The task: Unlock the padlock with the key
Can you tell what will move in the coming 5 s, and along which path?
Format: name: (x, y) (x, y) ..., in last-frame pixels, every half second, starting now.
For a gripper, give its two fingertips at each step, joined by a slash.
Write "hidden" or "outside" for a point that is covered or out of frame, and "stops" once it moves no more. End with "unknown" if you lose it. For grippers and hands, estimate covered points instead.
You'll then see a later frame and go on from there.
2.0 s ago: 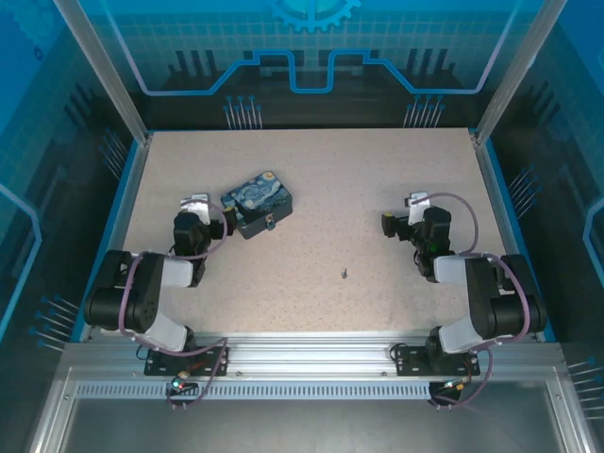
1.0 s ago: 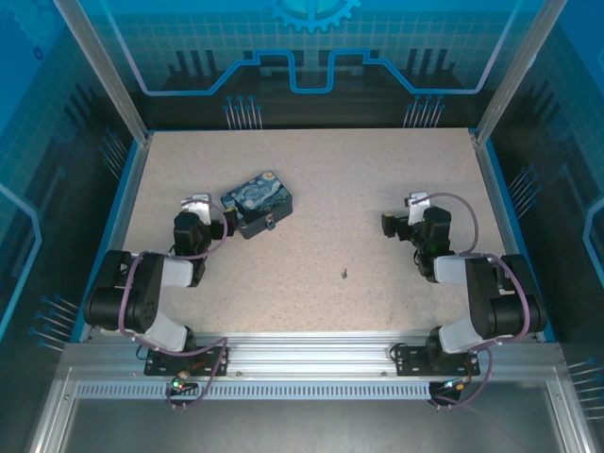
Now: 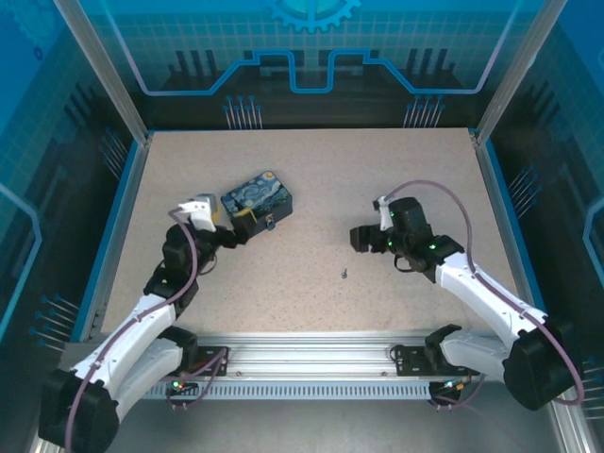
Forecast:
small silver key: (344, 274) hidden hidden hidden hidden hidden (327, 257) (324, 261) (320, 265) (318, 260) (317, 248)
robot's left gripper: (219, 207)/(249, 210) (260, 239)/(285, 244) (259, 238)/(283, 243) (258, 240)/(283, 244) (257, 240)/(282, 245) (274, 244)/(290, 251) (303, 241)/(307, 249) (317, 253)/(320, 260) (320, 257)/(321, 261) (320, 256)/(320, 256) (317, 238)/(317, 238)
robot's right gripper: (355, 234)/(380, 230) (343, 269)/(357, 269) (344, 271)/(352, 272) (343, 275)/(347, 276) (344, 271)/(345, 271) (338, 261)/(339, 261) (330, 256)/(330, 256) (325, 262)/(325, 262) (321, 262)/(321, 262) (321, 265)/(324, 259) (330, 256)/(335, 242)

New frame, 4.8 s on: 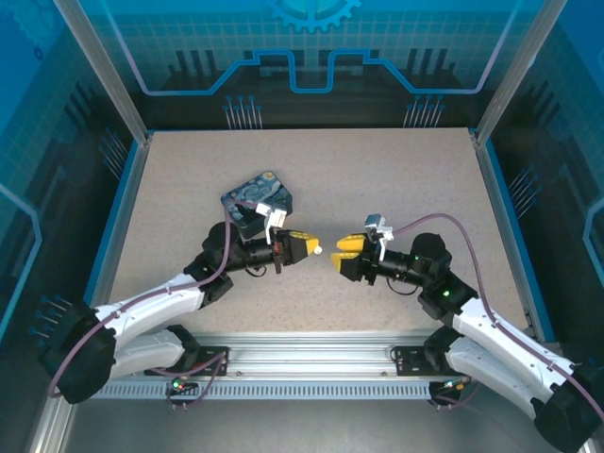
small silver key: (317, 249) (316, 245) (315, 243) (315, 242) (314, 241) (314, 240) (313, 239) (328, 244) hidden hidden hidden
robot's left gripper: (317, 242)/(318, 242) (316, 235)/(316, 235) (316, 235)/(316, 235) (314, 233)/(314, 233) (314, 233)/(314, 233) (313, 231)/(314, 231) (313, 230)/(313, 230) (284, 222)/(299, 231) (271, 202)/(296, 207) (274, 192)/(299, 198) (279, 197)/(302, 203)
robot's right gripper: (333, 256)/(338, 245) (321, 254)/(325, 242) (316, 252)/(319, 243) (316, 249)/(317, 244) (315, 245)/(316, 243) (315, 243)/(315, 241) (315, 241)/(315, 240) (331, 249)/(332, 249) (352, 260)/(352, 260) (363, 263)/(363, 263) (376, 264)/(376, 264)

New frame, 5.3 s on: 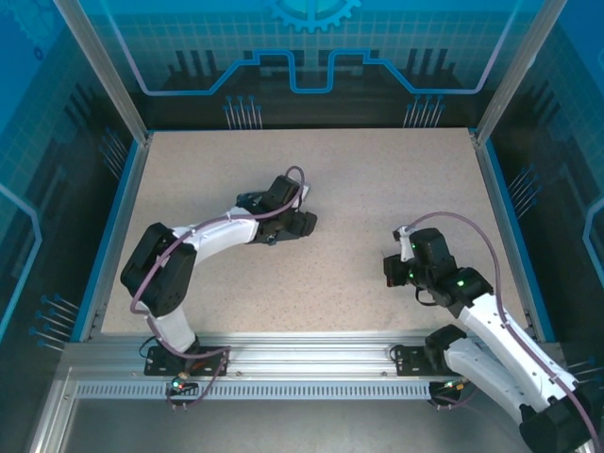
Starry Night tin box: (268, 217) (293, 224) (318, 231) stops
small silver key: (384, 257) (388, 258) (393, 259) (376, 252) (353, 243) (331, 234) (326, 232) stops
small blue padlock: (272, 241) hidden hidden hidden hidden (312, 254) (312, 254) hidden hidden hidden hidden
robot's left gripper: (287, 214)/(309, 223) (312, 243)/(333, 256) (338, 240)/(359, 254) (319, 224)/(343, 239) (275, 247)/(297, 253) (287, 248)/(306, 252) (294, 253)/(312, 257) (301, 256)/(316, 260) (307, 254)/(320, 258) (315, 260)/(327, 264) (315, 257)/(324, 258)
robot's right gripper: (386, 263)/(386, 263) (392, 263)/(392, 263) (395, 267)/(396, 267) (384, 264)/(384, 264) (341, 242)/(341, 242) (326, 233)/(326, 233) stops

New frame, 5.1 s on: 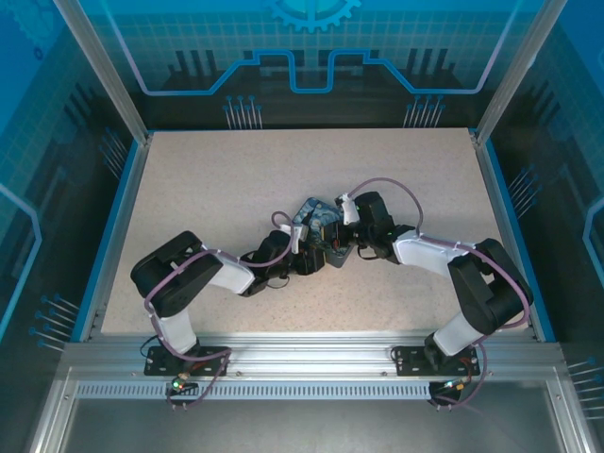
small silver key: (323, 231) (320, 233) (322, 234) (337, 246) (333, 267) (329, 264) (326, 259) stops
robot's right gripper: (323, 233)/(323, 233) (321, 234)/(322, 234) (322, 234)/(322, 234) (338, 248)/(338, 248) (336, 269)/(336, 269) (333, 267)/(333, 267) (330, 262)/(330, 262) stops

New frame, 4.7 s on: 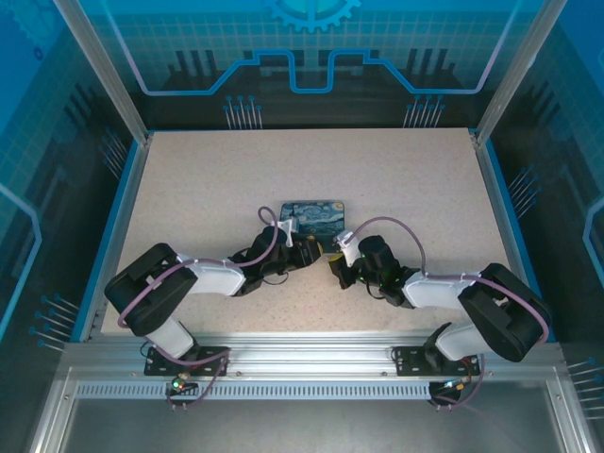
small silver key: (327, 259) (326, 258) (326, 257) (326, 256) (324, 261) (323, 261) (320, 263) (317, 264) stops
robot's left gripper: (315, 251)/(320, 250) (316, 252)/(321, 250) (316, 252)/(321, 250) (318, 252)/(323, 250) (318, 258)/(325, 255) (301, 259)/(314, 255) (295, 262)/(304, 255) (302, 259)/(308, 252) (309, 259)/(314, 253) stops
robot's right gripper: (330, 261)/(330, 261) (329, 260)/(329, 260) (328, 258)/(328, 258) (328, 258)/(328, 258) (327, 265)/(327, 264) (326, 265)/(326, 265) (322, 267)/(322, 267) (319, 266)/(319, 266) stops

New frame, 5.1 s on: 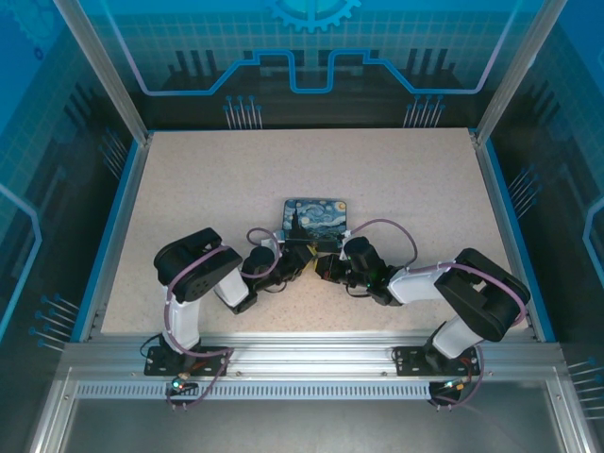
robot's right gripper: (315, 265)/(315, 265) (315, 264)/(320, 265) (324, 258)/(339, 251) (323, 269)/(332, 246) (323, 276)/(327, 258) (320, 272)/(322, 260) (318, 268)/(319, 260) (317, 262)/(318, 258) (317, 257)/(317, 257) stops

